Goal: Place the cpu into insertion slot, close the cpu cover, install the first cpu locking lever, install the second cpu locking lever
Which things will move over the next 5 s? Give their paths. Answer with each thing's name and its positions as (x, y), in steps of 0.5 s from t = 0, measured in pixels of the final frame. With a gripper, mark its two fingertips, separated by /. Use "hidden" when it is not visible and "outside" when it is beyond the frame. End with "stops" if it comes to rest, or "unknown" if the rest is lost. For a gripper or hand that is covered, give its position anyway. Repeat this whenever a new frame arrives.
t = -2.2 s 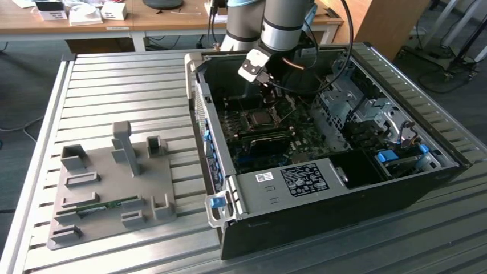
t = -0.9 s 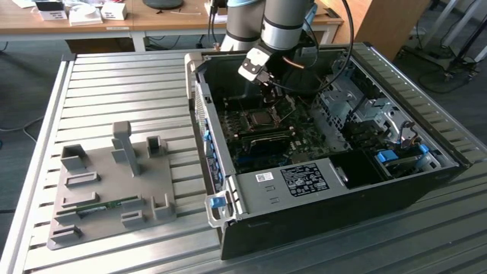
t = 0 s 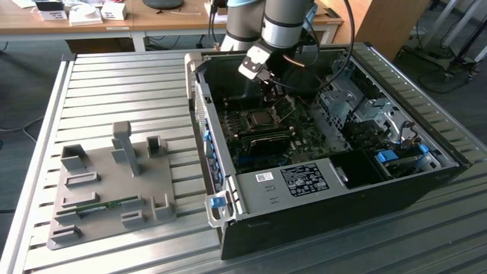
gripper: (267, 106)/(267, 105) (267, 104)/(267, 104) (267, 103)/(267, 103) (268, 101)/(268, 101) (268, 100)/(268, 100) (268, 100)/(268, 100) (268, 100)/(268, 100) (269, 100)/(269, 100) (270, 100)/(270, 100) (273, 99)/(273, 99) (275, 99)/(275, 99)

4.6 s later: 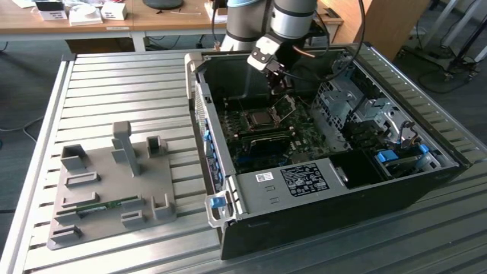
gripper: (274, 99)/(274, 99) (275, 99)/(275, 99) (276, 99)/(276, 99) (277, 99)/(276, 99) (277, 99)/(277, 99) (277, 99)/(277, 99) (279, 99)/(279, 98) (281, 98)/(281, 98) (284, 98)/(284, 98) (286, 97)/(286, 97) (288, 97)/(288, 97)

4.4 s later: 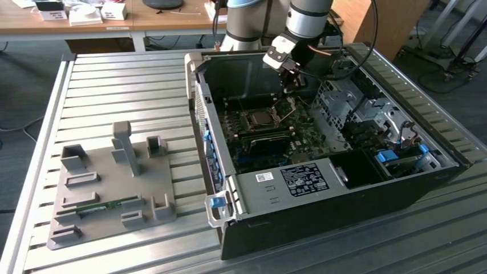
gripper: (285, 97)/(285, 97) (288, 97)/(288, 97) (290, 97)/(290, 97) (293, 96)/(292, 96) (295, 96)/(295, 96) (297, 96)/(297, 95) stops

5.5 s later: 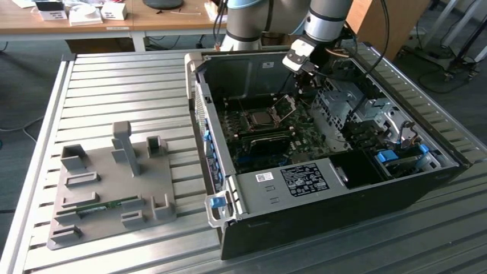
gripper: (299, 98)/(299, 98) (299, 99)/(299, 99) (298, 101)/(298, 101) (298, 101)/(298, 101) (298, 101)/(298, 101) (297, 101)/(297, 101) (295, 102)/(295, 102) (292, 102)/(292, 102) (289, 103)/(289, 103) (285, 104)/(285, 103) (282, 104)/(282, 104)

